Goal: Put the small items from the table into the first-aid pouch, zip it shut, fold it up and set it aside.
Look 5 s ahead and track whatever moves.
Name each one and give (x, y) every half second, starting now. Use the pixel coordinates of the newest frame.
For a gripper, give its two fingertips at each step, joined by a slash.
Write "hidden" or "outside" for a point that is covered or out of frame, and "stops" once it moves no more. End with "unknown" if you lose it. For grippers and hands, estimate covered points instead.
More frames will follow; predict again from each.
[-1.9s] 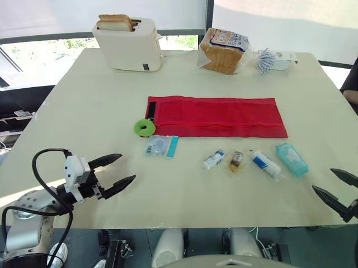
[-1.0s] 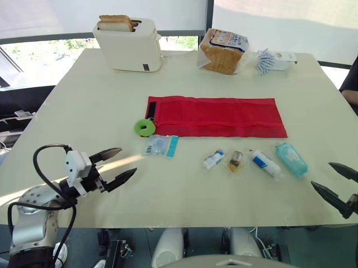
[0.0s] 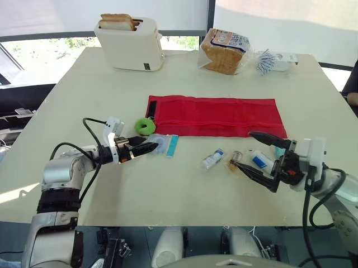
clear packet with teal strip: (161, 146) (161, 146) (182, 137) (201, 133) (210, 136) (210, 136) (211, 136) (217, 133) (226, 133) (226, 131) (227, 128)
left gripper: (147, 138)/(158, 144) (154, 142)/(155, 144) (173, 131)/(173, 133) (191, 125)/(191, 126) (202, 125)/(203, 126) (203, 125)/(203, 127) (204, 125)/(204, 127) (178, 101)/(187, 119) (140, 98)/(155, 117) (144, 97)/(155, 116) (148, 96)/(156, 114)
right gripper: (248, 133)/(230, 161) (246, 131)/(230, 160) (234, 127)/(219, 148) (225, 126)/(210, 141) (220, 130)/(207, 143) (215, 136)/(209, 143) (211, 141)/(211, 142) (218, 139)/(217, 141) (225, 140)/(225, 141) (225, 137)/(225, 139) (225, 135)/(225, 136)

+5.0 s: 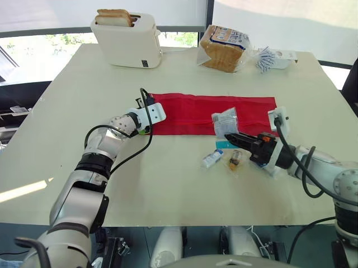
red first-aid pouch: (215, 115) (215, 115) (215, 115) (213, 115) (212, 115) (216, 117) (221, 119) (225, 121) (229, 122) (241, 122) (238, 122)
clear packet with teal strip: (227, 128) (224, 128) (224, 132) (222, 130) (222, 130) (217, 135) (213, 139) (209, 144) (199, 143) (201, 141) (200, 136)
left gripper: (148, 96)/(156, 114) (145, 94)/(153, 114) (168, 100)/(166, 113) (168, 104)/(166, 121) (157, 99)/(157, 116) (164, 110)/(164, 121) (170, 120)/(171, 127) (177, 131)/(178, 133) (184, 132)/(185, 133) (196, 131)/(197, 133) (195, 133)/(196, 135)
right gripper: (225, 135)/(225, 136) (222, 135)/(222, 136) (222, 137)/(222, 139) (221, 136)/(221, 137) (220, 136)/(220, 138) (216, 140)/(216, 142) (211, 144)/(211, 146) (207, 148)/(207, 150) (197, 145)/(197, 146) (199, 142)/(199, 144) (197, 135)/(197, 137)

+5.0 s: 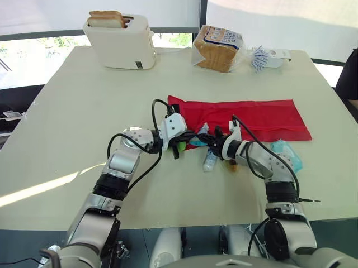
red first-aid pouch: (238, 122) (239, 120) (236, 118) (239, 121) (238, 122) (238, 122) (239, 122) (238, 121) (234, 119) (231, 117) (210, 116)
clear packet with teal strip: (200, 136) (200, 133) (200, 130) (201, 135) (200, 134) (200, 131) (198, 127) (198, 124) (195, 120) (190, 118) (171, 115)
left gripper: (195, 133)/(196, 135) (197, 129)/(198, 131) (196, 129)/(197, 131) (199, 130)/(199, 131) (195, 130)/(196, 131) (195, 130)/(195, 132) (196, 133)/(197, 135) (196, 133)/(197, 135) (198, 132)/(199, 134) (192, 130)/(192, 132) (168, 127)/(169, 129)
right gripper: (197, 135)/(197, 137) (197, 133)/(197, 134) (199, 128)/(198, 130) (203, 129)/(202, 131) (207, 133)/(206, 135) (205, 134)/(204, 136) (199, 131)/(198, 133) (201, 131)/(200, 132) (202, 129)/(201, 131) (205, 128)/(204, 130) (229, 127)/(224, 133)

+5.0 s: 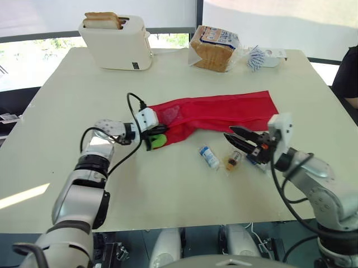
red first-aid pouch: (210, 116) (198, 115) (197, 116) (200, 116) (201, 118) (201, 122) (201, 127) (201, 127) (201, 127) (203, 127) (207, 127)
clear packet with teal strip: (171, 115) (155, 109) (152, 111) hidden hidden hidden hidden hidden hidden hidden hidden
large white bandage roll with blue label: (258, 162) (261, 162) (261, 162) (263, 162) (264, 162) (264, 162) (263, 162) (264, 162) stops
teal wipes pack: hidden (286, 156) (286, 157) (288, 158) (289, 158) (290, 160) (290, 161) stops
left gripper: (168, 127)/(169, 129) (149, 120)/(150, 122) (145, 116)/(148, 126) (173, 105)/(178, 122) (190, 103)/(196, 122) (192, 116)/(196, 127) (194, 129)/(196, 132) (194, 128)/(195, 130) (195, 126)/(195, 128) (197, 126)/(198, 128) (202, 126)/(202, 127)
right gripper: (229, 127)/(224, 133) (263, 137)/(248, 160) (308, 145)/(292, 168) (302, 135)/(285, 159) (297, 129)/(279, 153) (295, 129)/(276, 154) (292, 130)/(273, 155) (315, 141)/(297, 166) (352, 154)/(331, 179) (342, 164)/(320, 187) (296, 168)/(278, 183)

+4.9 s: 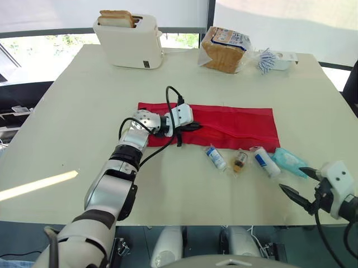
red first-aid pouch: (206, 127) (207, 127) (208, 127) (210, 126) (213, 126) stops
large white bandage roll with blue label: (267, 162) (267, 159) (263, 154) (240, 145) (224, 140) (214, 131) (209, 124) (208, 121) stops
left gripper: (201, 126)/(202, 127) (203, 125)/(203, 127) (205, 125)/(205, 127) (207, 124)/(207, 125) (210, 124)/(211, 125) (214, 126)/(214, 127) (215, 127)/(215, 129) (215, 127)/(215, 129) (213, 128)/(213, 129) stops
right gripper: (299, 168)/(279, 184) (285, 168)/(275, 176) (269, 166)/(267, 169) (244, 158)/(243, 160) (228, 152)/(227, 154) (215, 141)/(214, 143) (209, 135)/(208, 137) (210, 135)/(209, 137) (269, 142)/(262, 154) (344, 151)/(329, 176) (305, 149)/(289, 172)

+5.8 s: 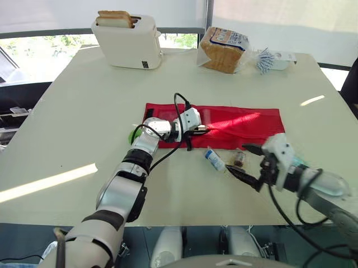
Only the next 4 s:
small blue-and-white bandage roll: (215, 160) (215, 159) (209, 147) (237, 167) (239, 173) (239, 174) (241, 160) (242, 147) (250, 157)
small brown item in clear wrapper: (239, 161) hidden hidden (248, 164) (250, 165) (251, 166) (251, 166) (251, 166) (262, 170)
right gripper: (242, 146)/(225, 165) (224, 155)/(213, 168) (217, 152)/(215, 154) (244, 170)/(242, 173) (238, 166)/(233, 176) (243, 170)/(238, 179) (244, 161)/(241, 166) (246, 151)/(244, 153) (254, 157)/(250, 161)

